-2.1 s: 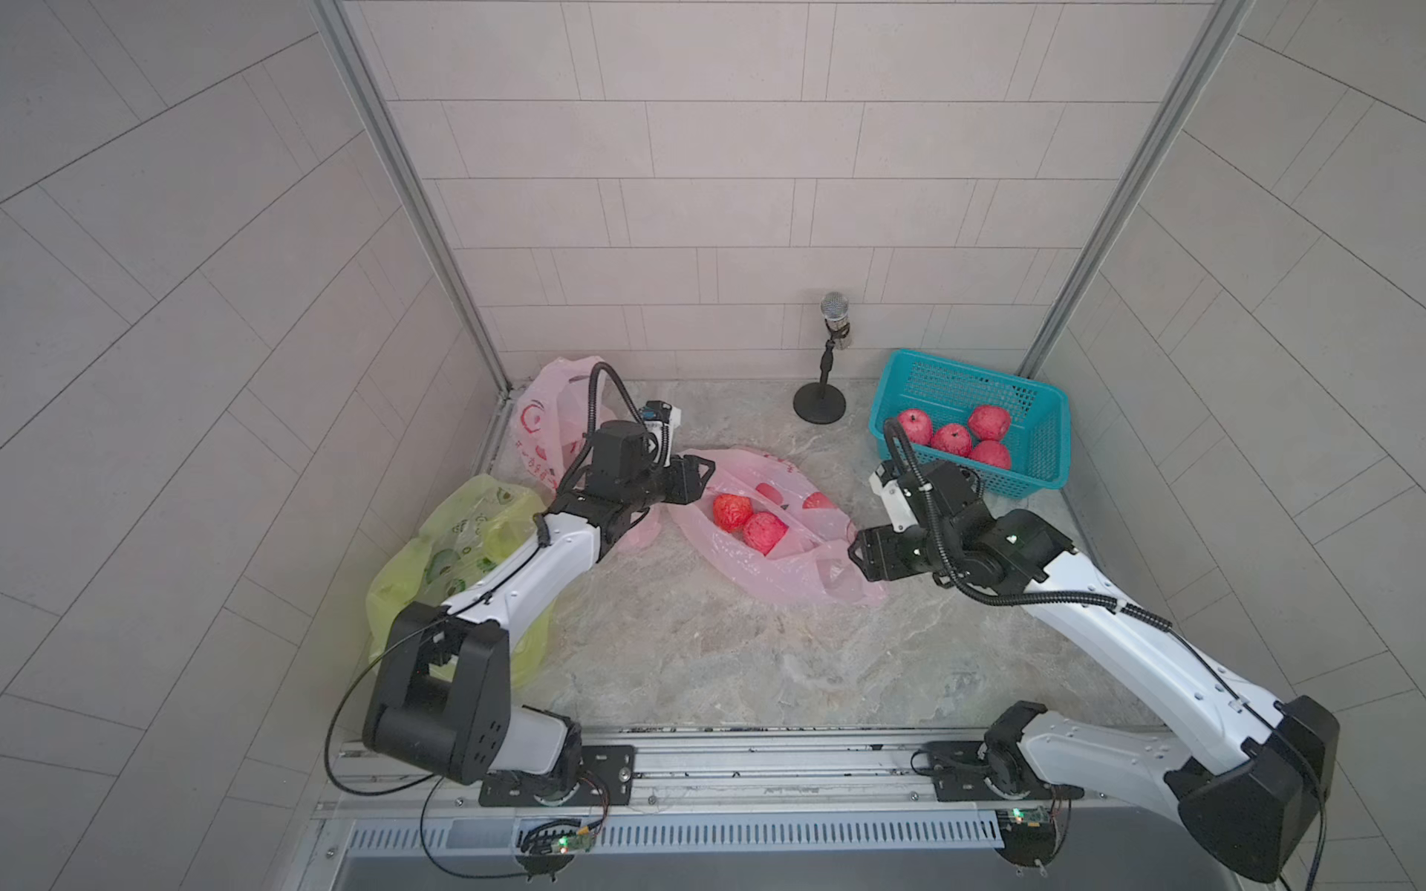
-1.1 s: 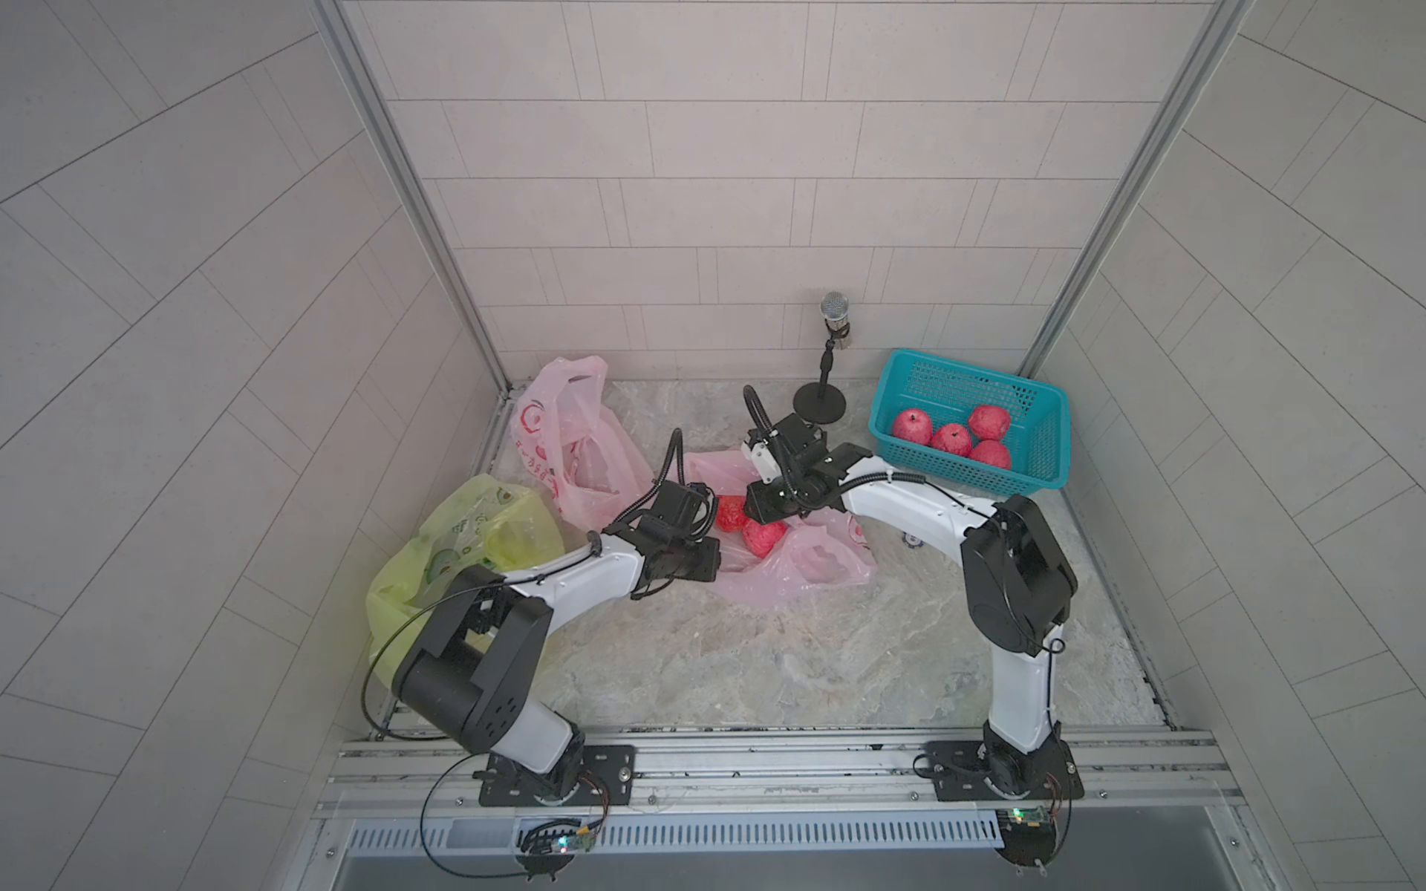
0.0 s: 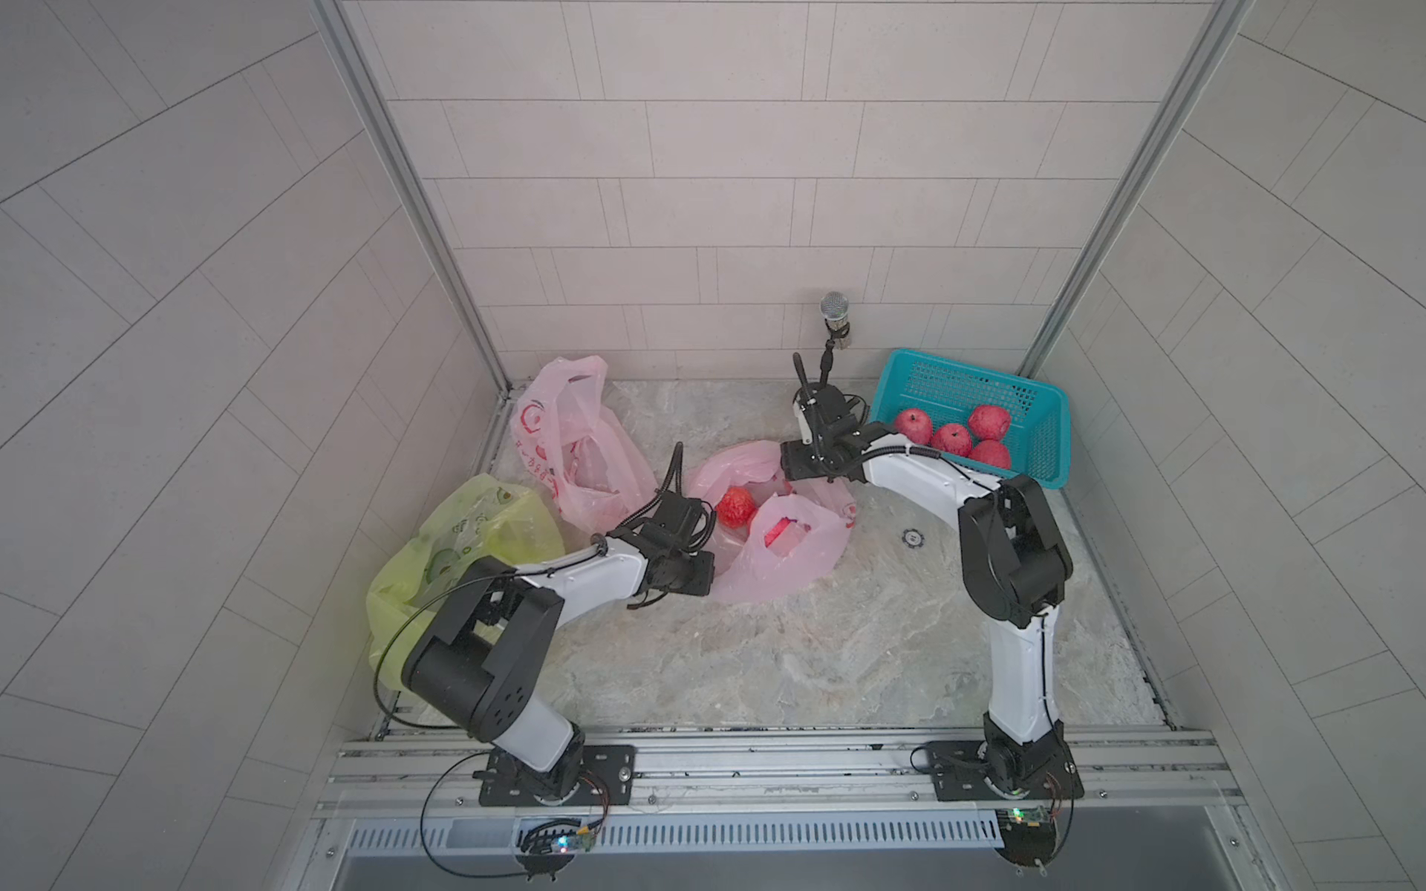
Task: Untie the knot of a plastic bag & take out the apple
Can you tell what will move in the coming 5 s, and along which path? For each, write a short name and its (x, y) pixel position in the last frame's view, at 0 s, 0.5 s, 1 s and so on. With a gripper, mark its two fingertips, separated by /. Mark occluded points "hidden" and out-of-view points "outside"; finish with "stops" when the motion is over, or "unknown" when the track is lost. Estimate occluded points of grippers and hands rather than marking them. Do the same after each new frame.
pinkish-red apple: (773, 530) (765, 526) (766, 527) (766, 526) (764, 526) (761, 528) (760, 528) (760, 523) (781, 485) (860, 430) (978, 414)
left gripper: (715, 566)/(709, 590) (718, 560)/(712, 584) (723, 552)/(716, 576) (729, 552)/(720, 574) (731, 547)/(722, 570) (732, 542)/(723, 566) (734, 537)/(725, 562) (735, 534)/(726, 559) stops
right gripper: (782, 454)/(787, 477) (774, 504)/(786, 527) (812, 576)/(825, 603) (803, 556)/(815, 582) (769, 515)/(787, 539) (743, 516)/(759, 541) (742, 521)/(757, 544) (744, 518)/(758, 541) (770, 476)/(781, 503) (851, 418)/(855, 449) (963, 401)/(960, 430)

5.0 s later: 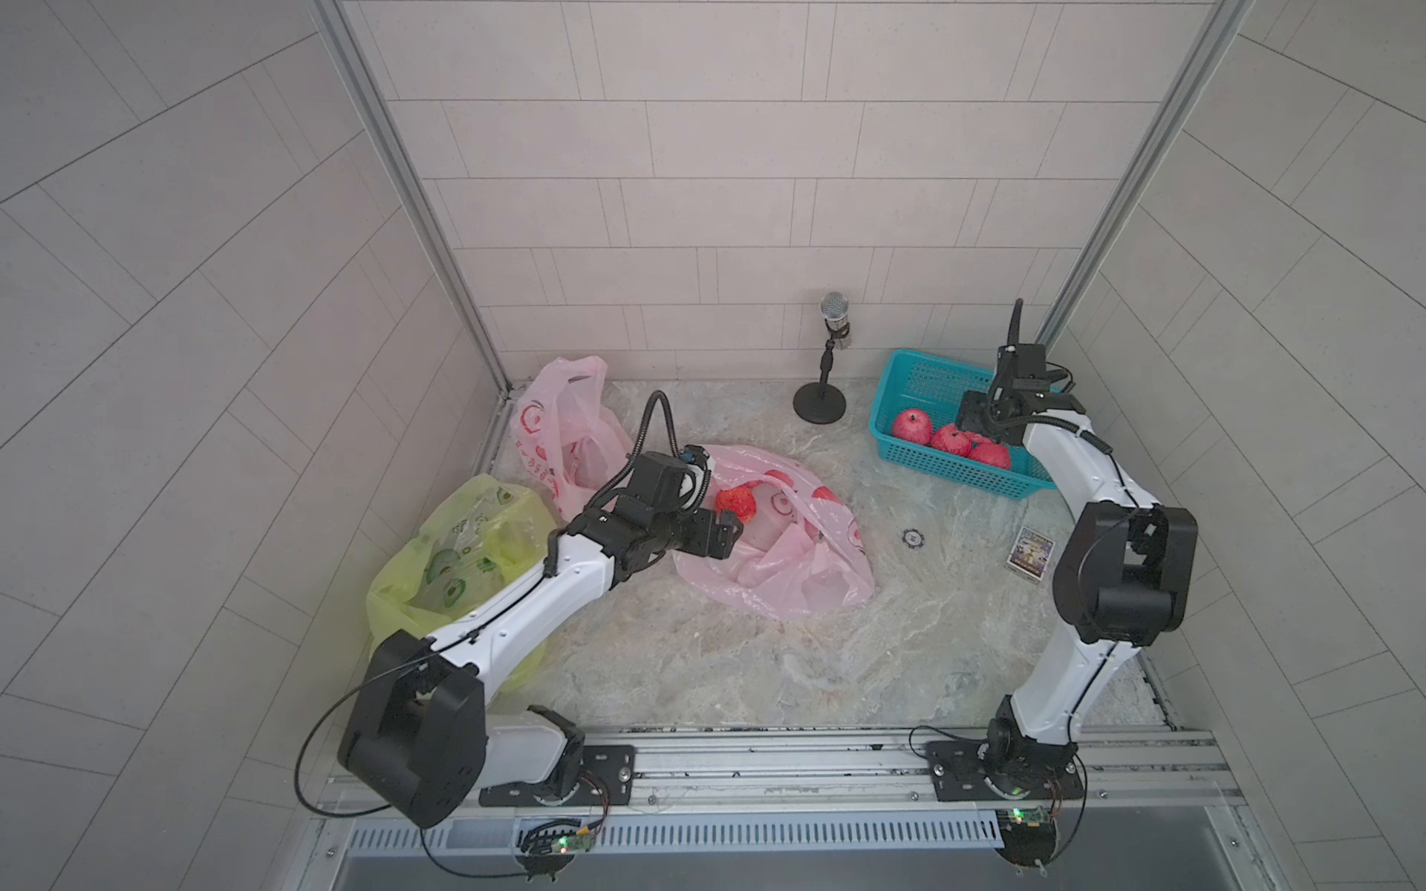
pinkish-red apple: (978, 414) (1003, 428) (1007, 423) (1003, 432) (1004, 438) stops
left gripper: (742, 526)/(729, 555) (751, 513)/(738, 540) (756, 507)/(743, 534) (757, 506)/(744, 532) (757, 504)/(744, 531) (752, 497)/(742, 524) (737, 484)/(730, 511) (717, 475)/(712, 501) (701, 484)/(697, 511) stops
right gripper: (963, 401)/(960, 430) (992, 413)/(986, 439) (996, 408)/(990, 433) (989, 415)/(982, 440) (965, 419)/(960, 446) (875, 432)/(878, 461) (789, 476)/(801, 504) (726, 516)/(743, 542) (716, 506)/(731, 532) (717, 503)/(730, 530) (729, 501)/(740, 530)

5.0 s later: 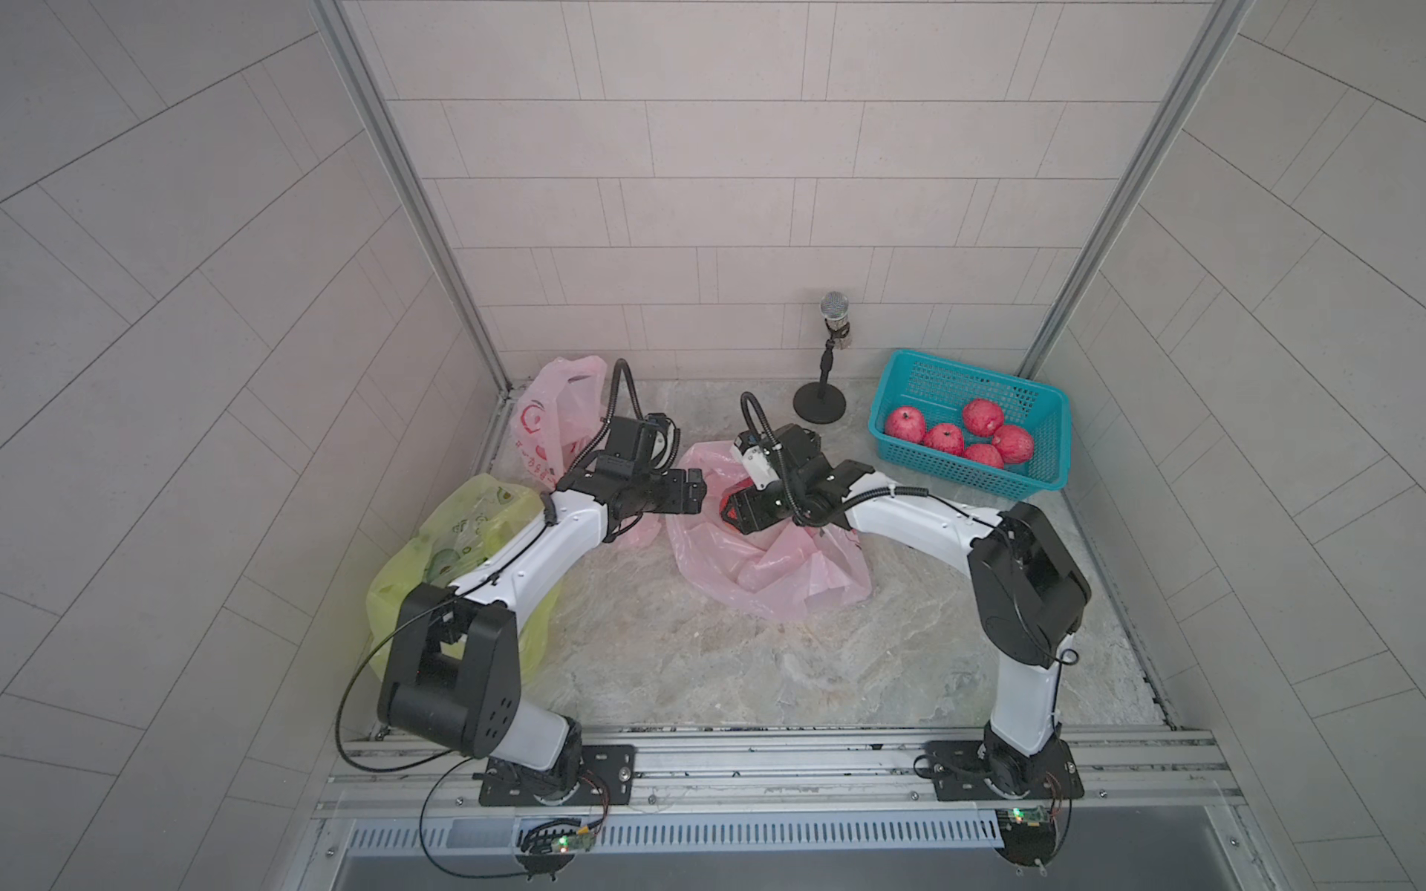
pink plastic bag: (766, 535) (766, 534) (767, 532) (772, 530) (775, 530) (779, 530) (785, 529) (803, 528) (817, 536) (815, 540) (795, 536)
red apple: (738, 508) (801, 444) (884, 391) (918, 389) (920, 395) (921, 401) stops
left gripper: (706, 483)/(700, 510) (710, 492)/(701, 516) (708, 489)/(699, 512) (705, 485)/(698, 512) (707, 481)/(700, 508) (709, 477)/(702, 504) (713, 475)/(706, 502) (731, 483)/(722, 508) (748, 499)/(737, 522) (743, 506)/(732, 529) (713, 505)/(709, 527)
right gripper: (729, 501)/(740, 530) (789, 438)/(803, 467) (871, 381)/(878, 409) (907, 373)/(907, 400) (908, 377)/(906, 404) (909, 382)/(905, 409) (899, 381)/(895, 408) (822, 410)/(828, 439) (778, 476)/(791, 502) (751, 512)/(767, 537) (733, 508)/(748, 532)

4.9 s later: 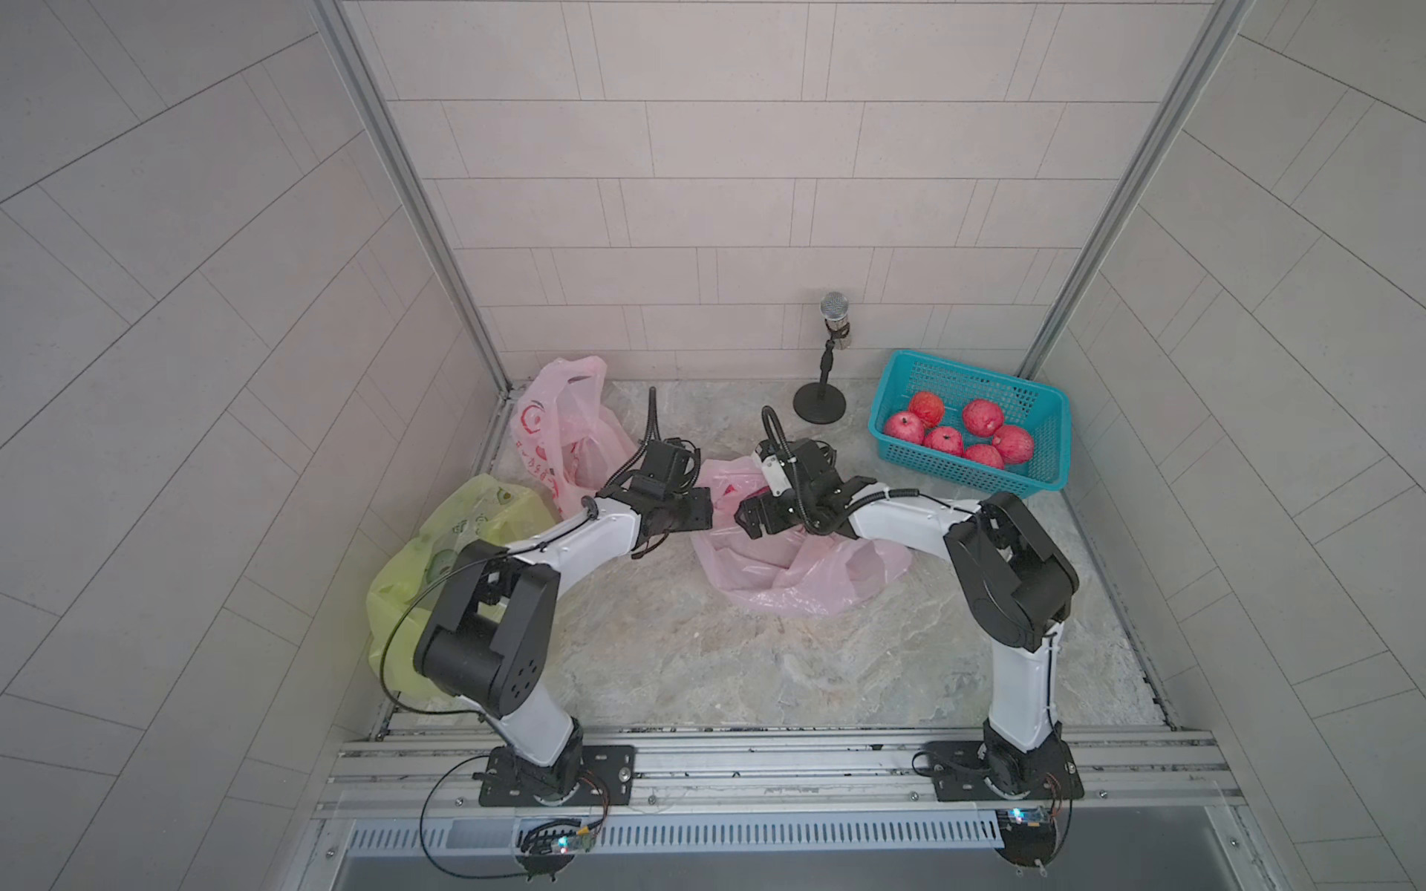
pink plastic bag: (798, 539) (794, 533) (801, 537) (804, 543) (802, 543) (811, 541) (842, 560) (855, 566) stops
left gripper: (715, 503)/(711, 526) (718, 504)/(712, 525) (735, 491)/(726, 513) (742, 476)/(732, 499) (750, 468)/(741, 490) (755, 475)/(747, 494) (759, 510)/(748, 526) (766, 519)/(751, 536) (778, 511)/(762, 529) (787, 506)/(773, 523) (771, 495)/(756, 513)
right gripper: (735, 512)/(751, 537) (729, 501)/(744, 526) (735, 509)/(749, 533) (744, 527)/(764, 551) (750, 534)/(777, 559) (758, 522)/(785, 548) (765, 499)/(786, 522) (769, 490)/(787, 513) (775, 499)/(788, 520) (787, 499)/(795, 521) (786, 493)/(804, 516)

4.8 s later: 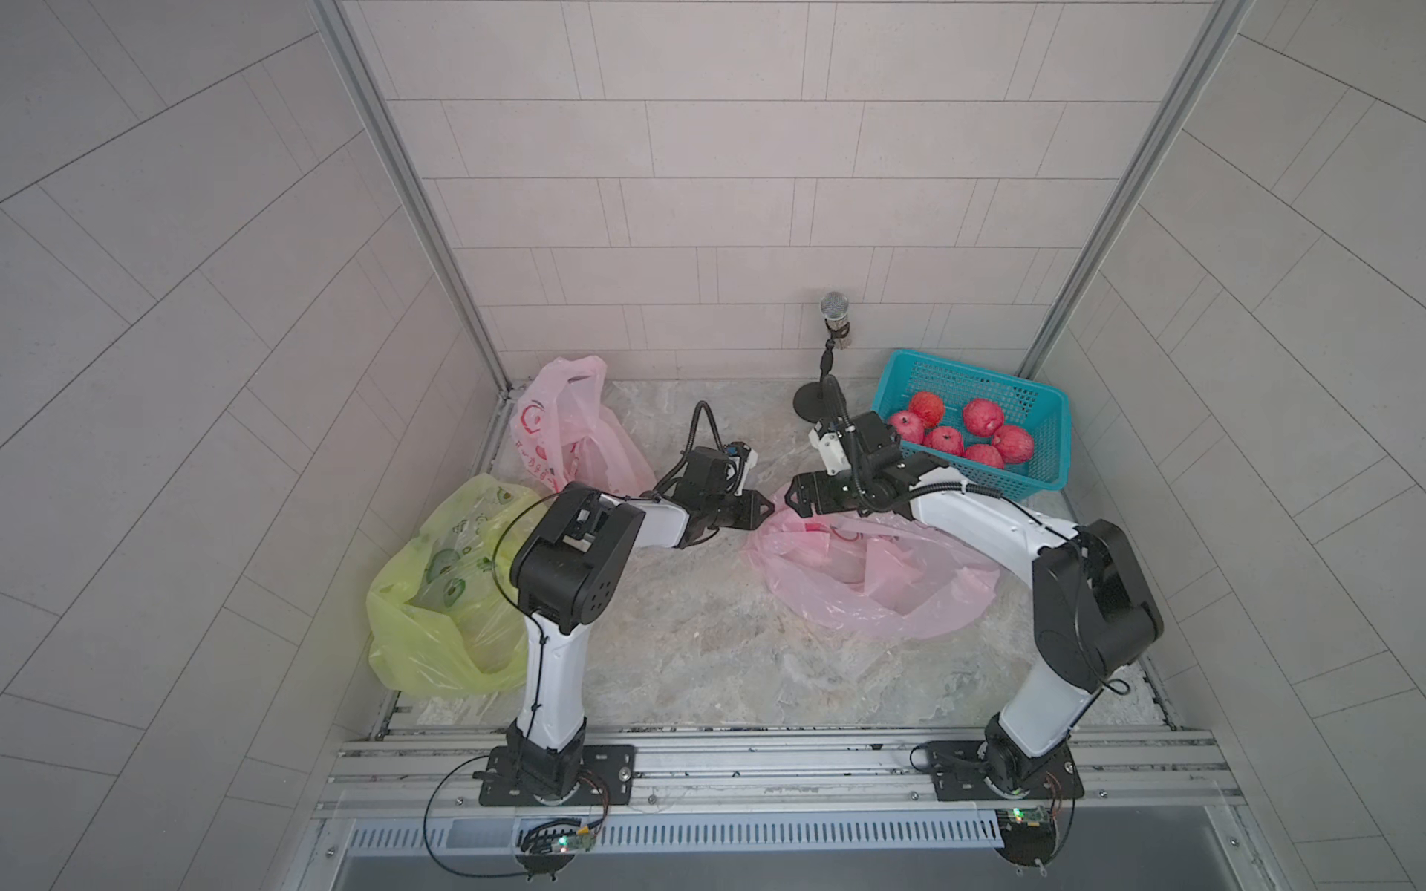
pink plastic bag: (869, 572) (851, 559) (835, 555) stops
pinkish-red apple: (807, 532) (798, 519) (791, 539) (789, 542) (790, 540) (791, 537) (792, 552) (802, 536) (871, 423) (910, 416) (948, 409)
left gripper: (775, 508)/(760, 523) (762, 469)/(748, 492) (778, 470)/(760, 497) (760, 489)/(750, 516) (749, 501)/(742, 526) (746, 506)/(742, 530) (742, 501)/(738, 526) (739, 500)/(734, 525) (731, 490)/(724, 517) (737, 478)/(727, 508) (743, 466)/(730, 499)
right gripper: (784, 495)/(800, 517) (789, 491)/(812, 515) (793, 521)/(827, 546) (788, 539)/(812, 563) (779, 536)/(796, 561) (773, 530)/(789, 555) (779, 540)/(797, 564) (793, 522)/(814, 548) (862, 414)/(876, 446) (900, 405)/(907, 434) (937, 396)/(938, 423)

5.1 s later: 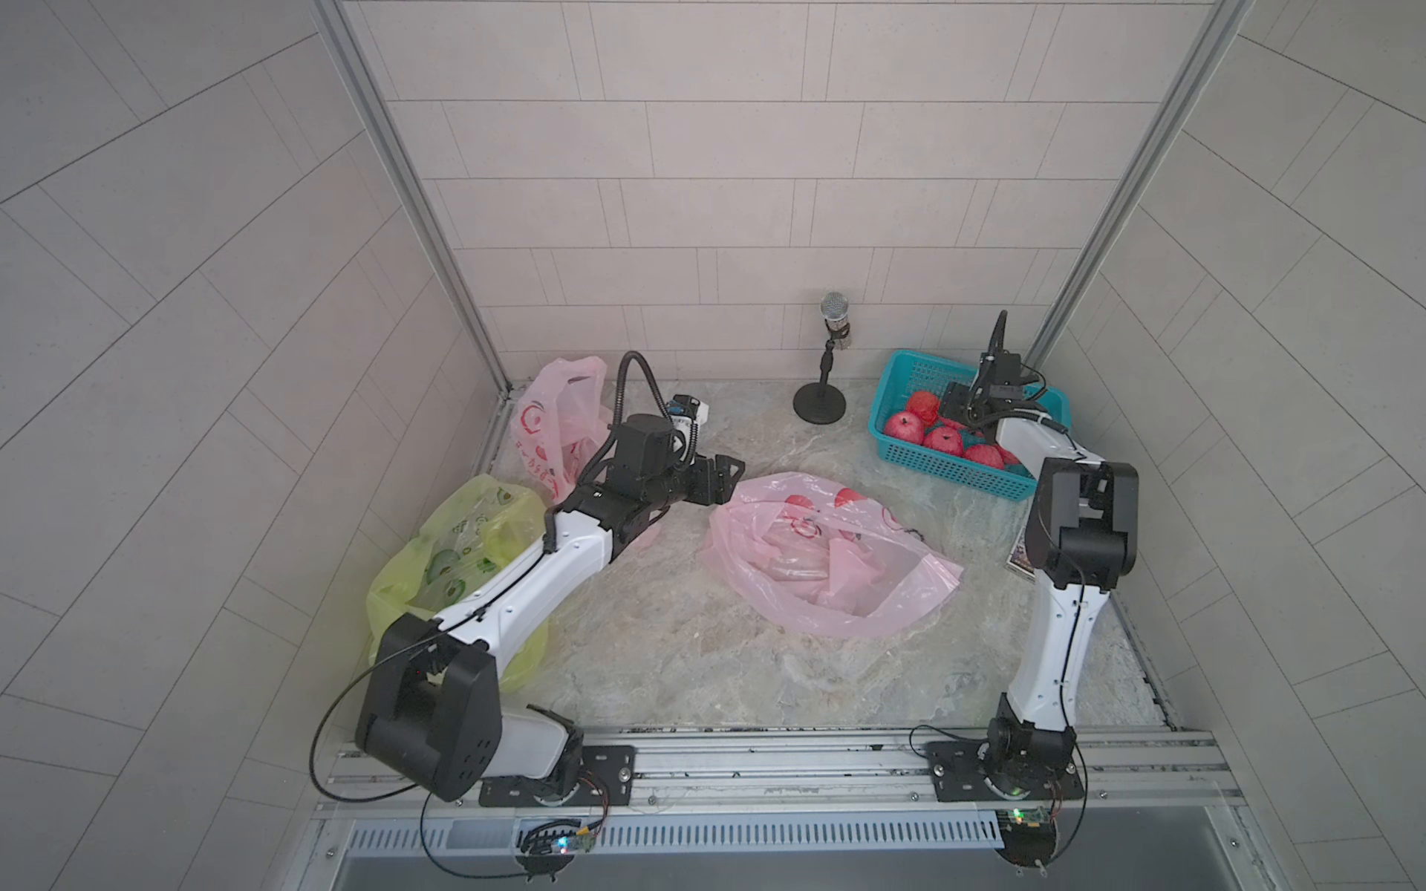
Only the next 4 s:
left gripper: (744, 463)/(731, 497) (743, 463)/(727, 498) (738, 463)/(725, 497) (739, 465)/(726, 499) (720, 460)/(709, 494) (668, 469)/(667, 505) (632, 503)/(635, 537) stops
right gripper: (945, 394)/(945, 421) (942, 395)/(940, 422) (937, 398)/(933, 425) (936, 399)/(931, 425) (927, 401)/(921, 427) (924, 452)/(918, 480) (943, 505)/(935, 531) (936, 508)/(929, 535) (931, 503)/(925, 532)

